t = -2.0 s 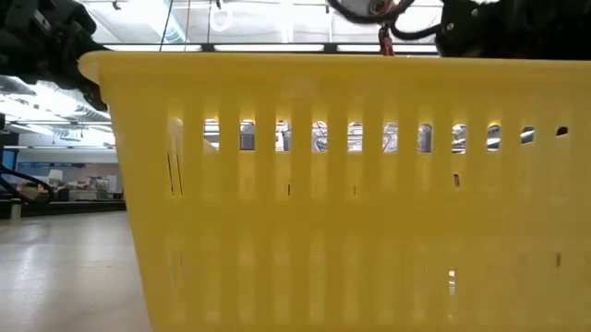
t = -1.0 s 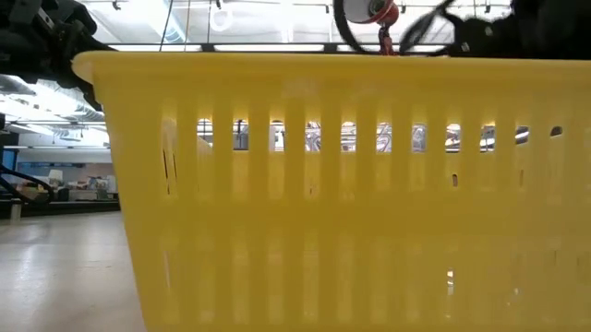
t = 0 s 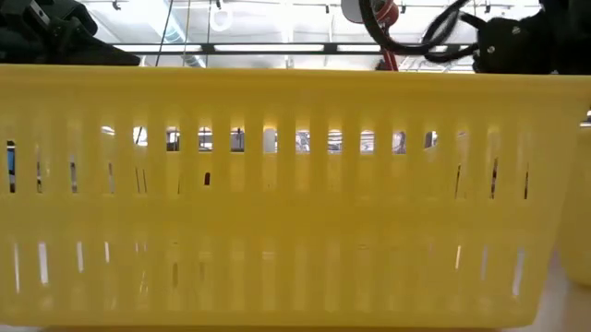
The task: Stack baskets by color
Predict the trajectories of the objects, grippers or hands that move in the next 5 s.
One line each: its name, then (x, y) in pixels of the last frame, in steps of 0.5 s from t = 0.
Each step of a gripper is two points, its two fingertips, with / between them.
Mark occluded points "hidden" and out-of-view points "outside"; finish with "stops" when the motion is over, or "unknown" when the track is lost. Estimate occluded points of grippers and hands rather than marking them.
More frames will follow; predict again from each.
yellow slotted plastic basket: (268, 196) (192, 196) stops
yellow slotted plastic basket: (586, 198) (559, 149) (573, 205) (580, 203) (582, 202) (582, 197) (512, 54) (442, 7) (411, 2) (377, 17) (395, 32)
left gripper: (148, 74)/(141, 60) (148, 73)/(141, 60) (148, 73)/(141, 60) (148, 73)/(141, 60) (148, 73)/(141, 60) (148, 73)/(141, 60) (122, 75)/(129, 58) (97, 89)/(105, 65) (114, 111)/(125, 86) (161, 156)/(178, 136) (209, 173)/(223, 154)
right gripper: (568, 175)/(586, 175) outside outside outside outside outside outside outside outside (443, 14)/(434, 23) (463, 30)/(463, 32)

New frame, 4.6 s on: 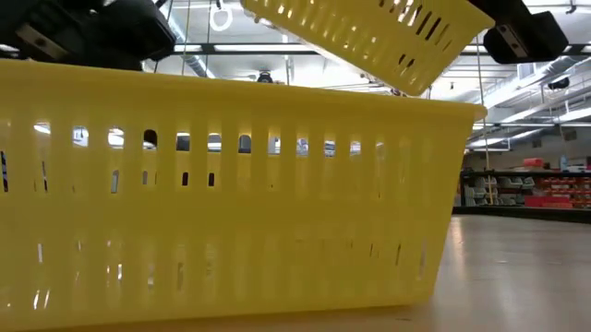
yellow slotted plastic basket: (190, 196) (191, 195) (192, 195) (217, 190) (242, 186) stops
yellow slotted plastic basket: (369, 20) (401, 35) (432, 50) (466, 57) (495, 64) (500, 83) (502, 105) (493, 127) (484, 140) (484, 145) (489, 149)
yellow slotted plastic basket: hidden hidden (402, 201) (441, 201) (480, 201) (480, 201) (481, 201) (471, 199) (464, 199) (473, 200) (489, 201)
left gripper: (171, 166)/(189, 148) (218, 174)/(231, 156) (266, 183)/(273, 164) (306, 180)/(312, 164) (333, 177)/(338, 163) (319, 181)/(324, 167) (333, 177)/(337, 164) stops
right gripper: (443, 14)/(434, 23) (468, 34)/(470, 34) (494, 53)/(505, 46) (517, 60)/(531, 52) (537, 65)/(551, 58) (544, 80)/(558, 75) (548, 103)/(561, 98) (533, 129)/(547, 125) (519, 141)/(533, 136) (528, 144)/(541, 139) (545, 146)/(559, 140)

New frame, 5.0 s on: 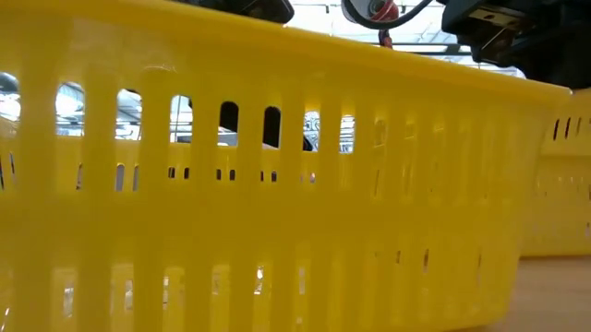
yellow slotted plastic basket: (242, 186) (242, 186) (242, 186) (242, 186) (242, 186) (244, 186) (242, 153) (229, 20) (381, 7) (463, 51) (473, 74)
yellow slotted plastic basket: (489, 149) (492, 171) (494, 189) stops
left gripper: (336, 175)/(340, 164) (282, 140)/(292, 122) (226, 106)/(245, 83) (165, 85)/(198, 70) (113, 117)/(147, 95) (64, 154)/(102, 127) (30, 164)/(80, 142) (66, 30)/(102, 13) (303, 43)/(311, 29) (361, 115)/(363, 103) (365, 132)/(370, 120)
right gripper: (545, 146)/(559, 140) (517, 142)/(540, 137) (492, 135)/(522, 130) (486, 113)/(513, 111) (493, 78)/(513, 87) (498, 51)/(514, 68) (507, 50)/(521, 68) (532, 51)/(545, 66) outside outside outside

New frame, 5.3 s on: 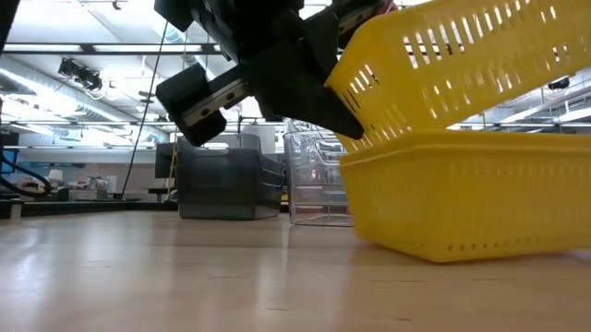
yellow slotted plastic basket: (473, 79) (476, 123) (480, 167) (480, 175) stops
left gripper: (362, 136)/(368, 124) (356, 121)/(376, 108) (350, 106)/(383, 92) (325, 71)/(337, 60) (284, 29)/(281, 21) (238, 23)/(235, 16) (204, 45)/(200, 38) (183, 53)/(180, 47) (170, 44)/(167, 39) (156, 38)/(153, 32) (145, 51)/(141, 44)
right gripper: outside outside outside outside (529, 74)/(535, 82) (483, 53)/(488, 60) (458, 26)/(461, 33) (460, 18)/(462, 25) (472, 33)/(475, 39) (475, 33)/(478, 40) (470, 55)/(473, 62)

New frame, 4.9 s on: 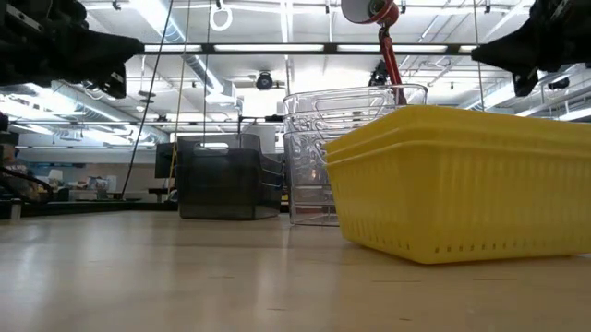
left gripper: (144, 49)/(140, 42) (147, 58)/(144, 52) (151, 67)/(147, 61) (154, 77)/(151, 71) stops
right gripper: (471, 53)/(474, 59) (467, 65)/(469, 72) (463, 78)/(465, 84) (459, 91)/(461, 97) stops

